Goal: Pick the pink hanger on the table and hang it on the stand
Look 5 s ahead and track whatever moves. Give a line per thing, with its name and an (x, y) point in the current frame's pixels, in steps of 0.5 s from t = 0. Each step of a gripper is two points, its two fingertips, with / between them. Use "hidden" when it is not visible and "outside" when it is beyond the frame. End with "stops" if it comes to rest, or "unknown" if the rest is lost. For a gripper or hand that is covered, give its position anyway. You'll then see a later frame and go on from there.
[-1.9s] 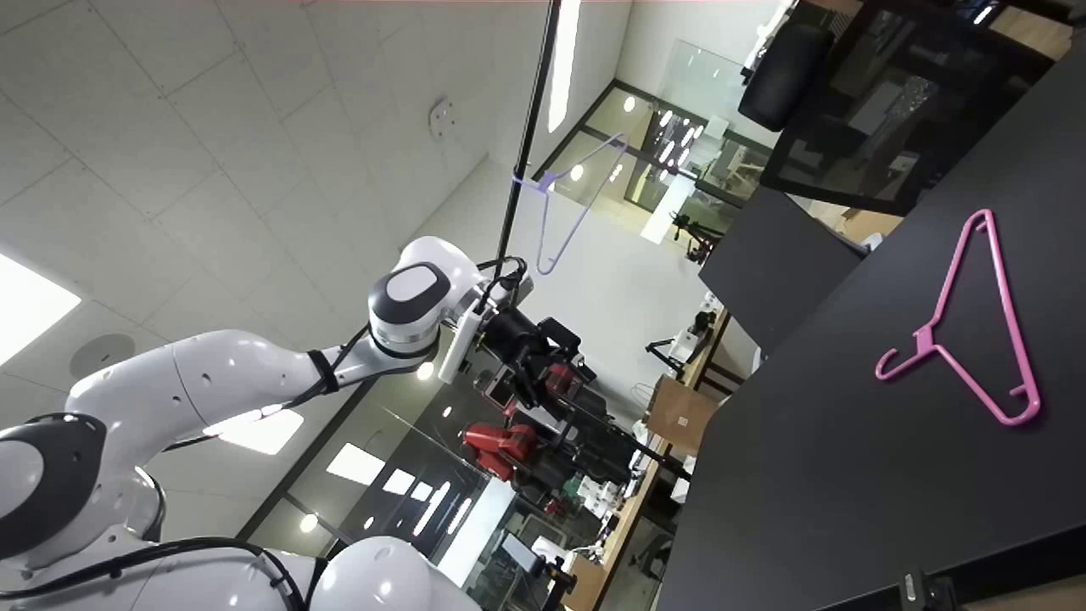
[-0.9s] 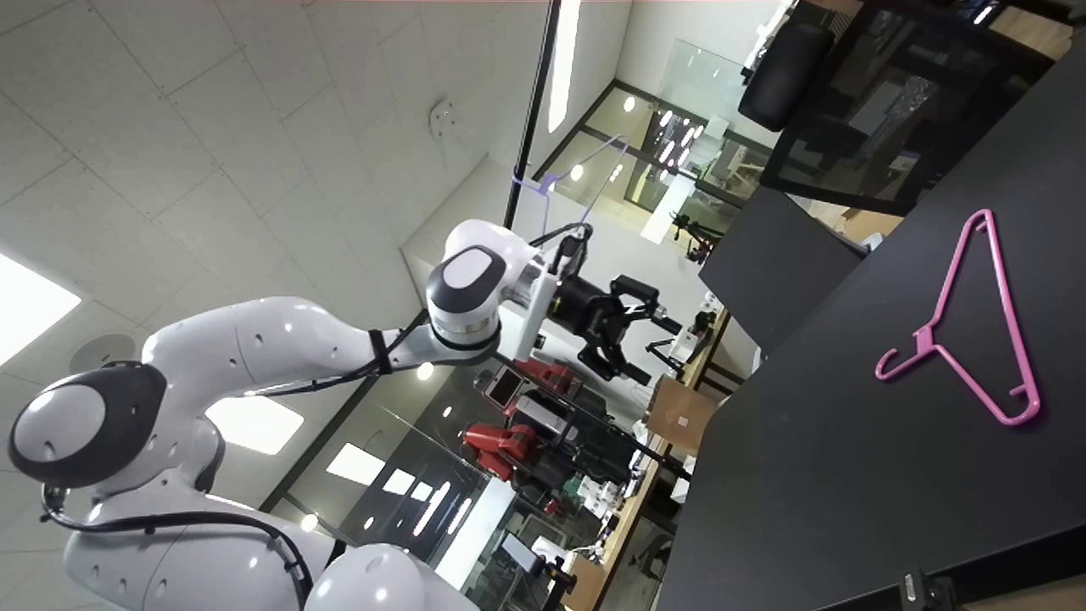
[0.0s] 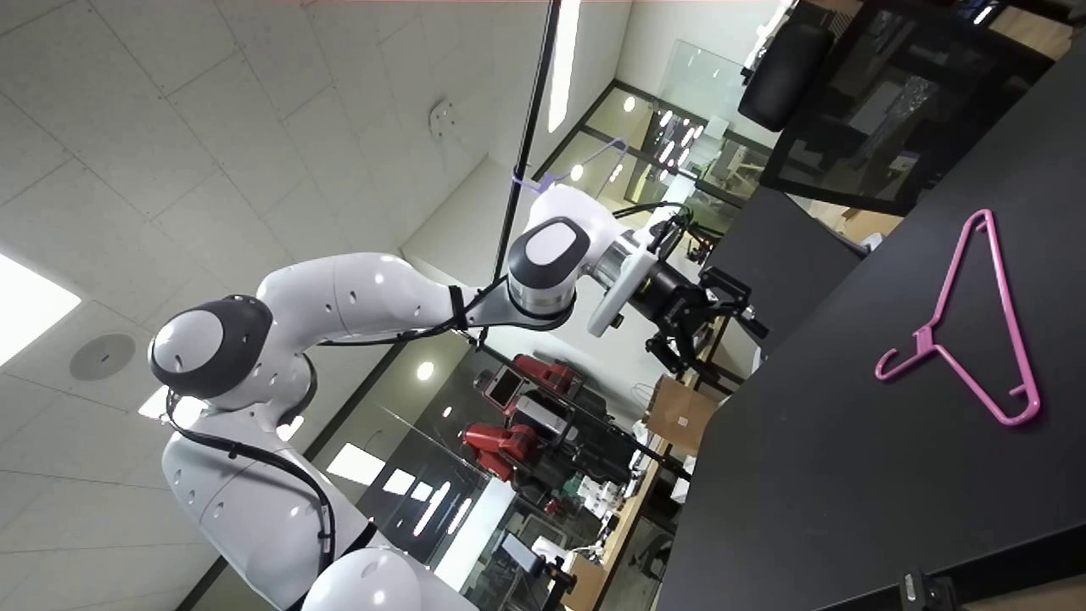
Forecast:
pink hanger: (972, 328) (972, 328) (972, 328) (972, 328) (972, 328) (972, 328) (974, 326) (980, 320) (989, 314) (887, 313) (778, 303)
gripper: (765, 334)/(721, 378) (773, 321)/(731, 367) (828, 292)/(791, 342) (902, 295)/(863, 354) (933, 314)/(887, 370) (961, 322)/(908, 376) (984, 330)/(934, 376) (980, 332)/(960, 351) (970, 340)/(965, 345) (859, 341)/(853, 343) (749, 325)/(744, 327)

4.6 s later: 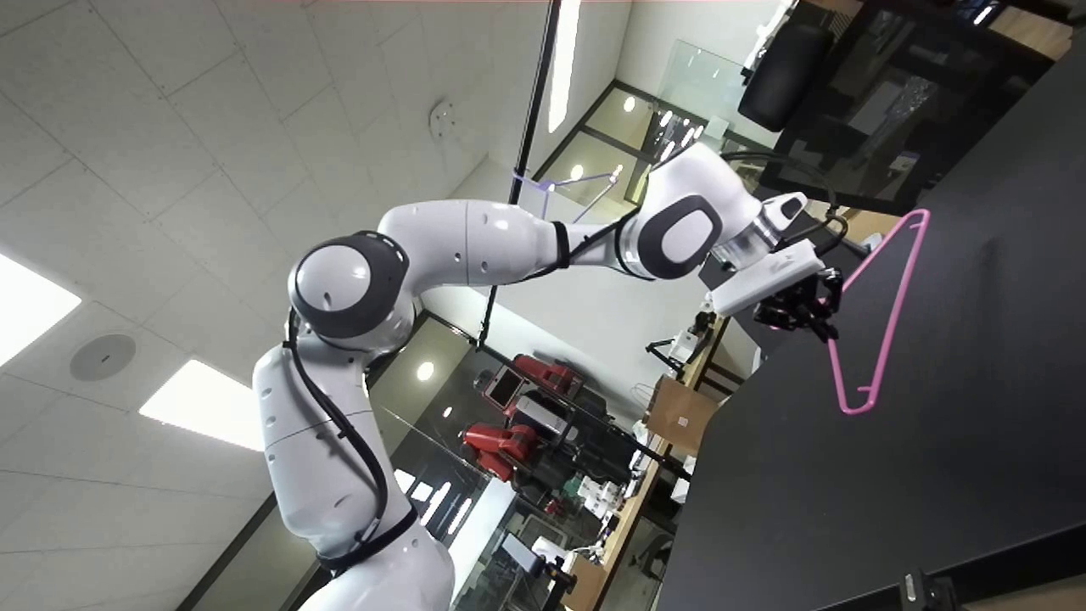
pink hanger: (862, 311) (757, 301) (706, 260) (684, 212) (674, 201) (665, 192) (657, 183) (621, 151) (585, 119) (579, 102) (580, 97)
gripper: (835, 335)/(829, 337) (735, 320)/(729, 321) (687, 275)/(681, 276) (663, 230)/(658, 231) (667, 233)/(662, 234) (668, 233)/(662, 234) (640, 204)/(635, 206) (606, 170)/(602, 171) (575, 144)/(571, 145) (568, 126)/(564, 127) (564, 122)/(560, 123)

